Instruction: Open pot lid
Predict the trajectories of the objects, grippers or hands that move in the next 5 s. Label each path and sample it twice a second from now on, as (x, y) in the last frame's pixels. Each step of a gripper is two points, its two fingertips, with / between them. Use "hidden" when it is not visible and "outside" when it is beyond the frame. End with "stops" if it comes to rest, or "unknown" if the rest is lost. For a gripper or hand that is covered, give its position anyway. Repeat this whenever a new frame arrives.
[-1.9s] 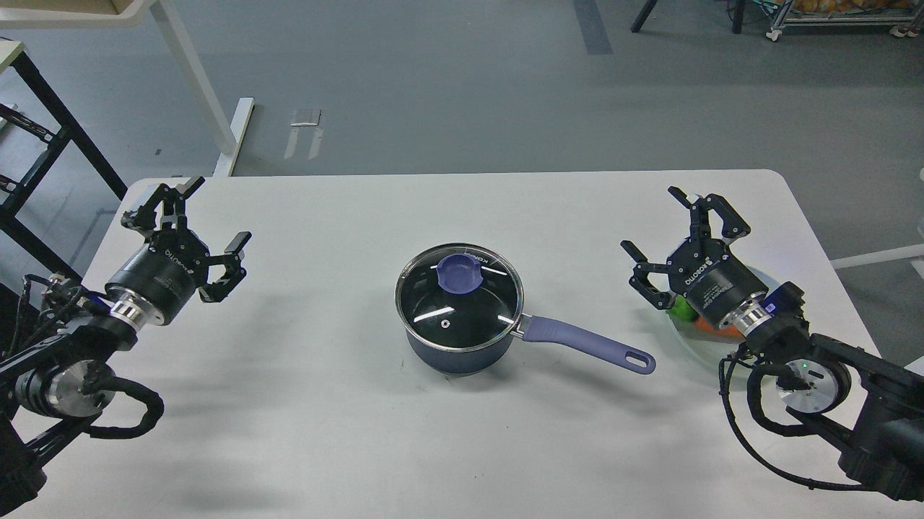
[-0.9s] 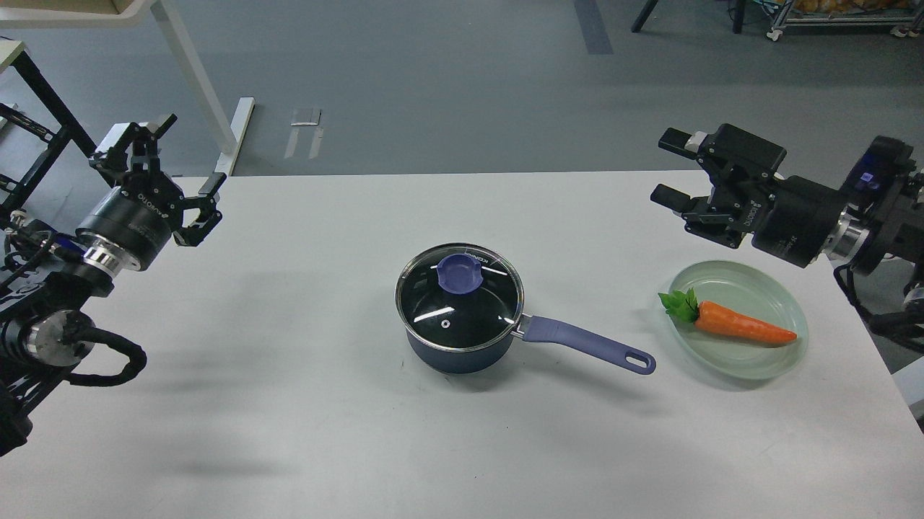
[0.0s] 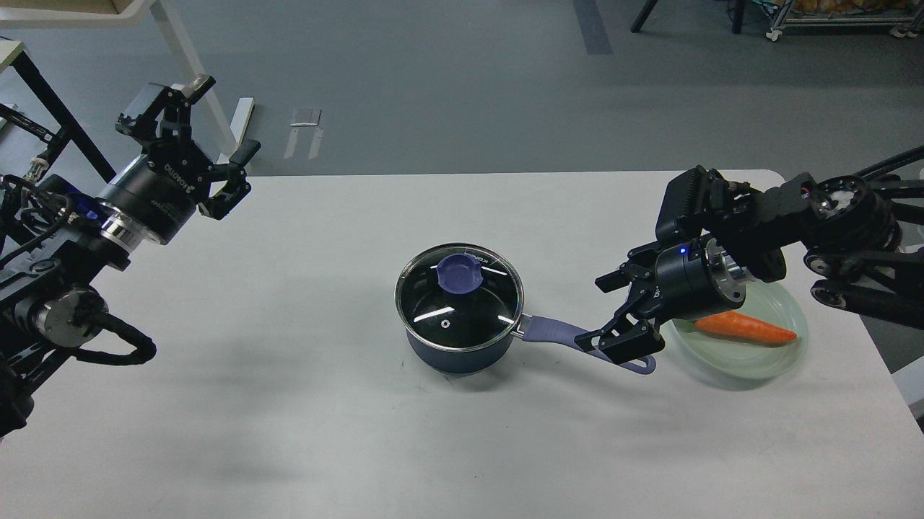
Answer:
robot's left gripper: (211, 78)/(255, 138) (213, 77)/(257, 137) (216, 75)/(260, 135) (218, 72)/(262, 133) (261, 77)/(291, 135) (445, 153)/(418, 158) (494, 287)/(468, 234) (475, 283)/(448, 232) (473, 281)/(446, 230) (461, 280)/(434, 230) (444, 288)/(417, 240)
robot's right gripper: (576, 346)/(595, 293) (571, 371)/(588, 324) (574, 377)/(586, 344) (574, 365)/(580, 347) (570, 356)/(575, 342) stops

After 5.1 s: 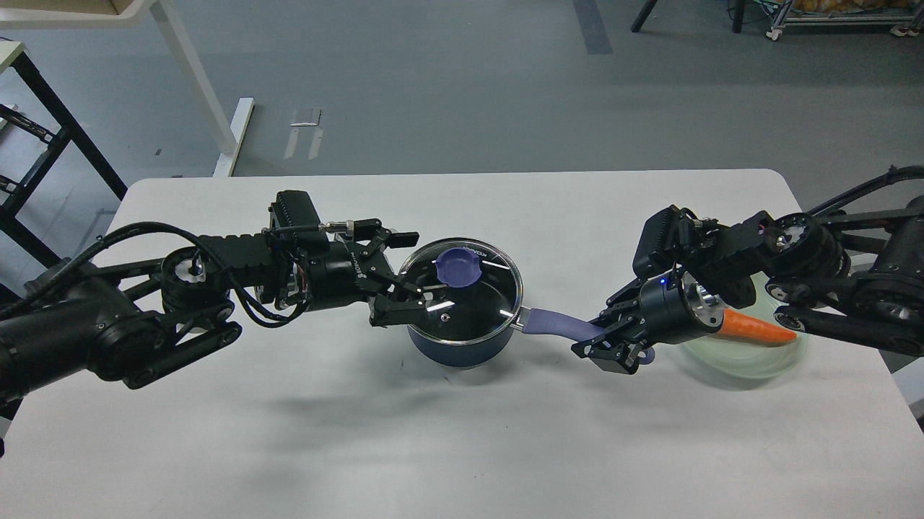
glass lid with blue knob: (459, 290) (459, 290) (460, 291) (462, 289) (440, 241) (295, 300) (254, 325) (250, 339) stops
robot's left gripper: (447, 292)/(419, 244) (464, 304)/(437, 256) (473, 301)/(446, 256) (477, 280)/(469, 266) (452, 231)/(443, 215) (290, 293)/(279, 278) (263, 319)/(247, 301) (264, 341)/(228, 304) (258, 249)/(215, 231) (217, 116)/(212, 161) (188, 64)/(220, 123)
robot's right gripper: (572, 353)/(578, 338) (572, 355)/(577, 339) (573, 357)/(579, 341) (574, 357)/(579, 341) (575, 356)/(581, 340) (576, 355)/(582, 339) (575, 355)/(581, 339) (574, 355)/(580, 338) (573, 364)/(585, 330) (581, 332)/(605, 289) (638, 96)/(653, 133)

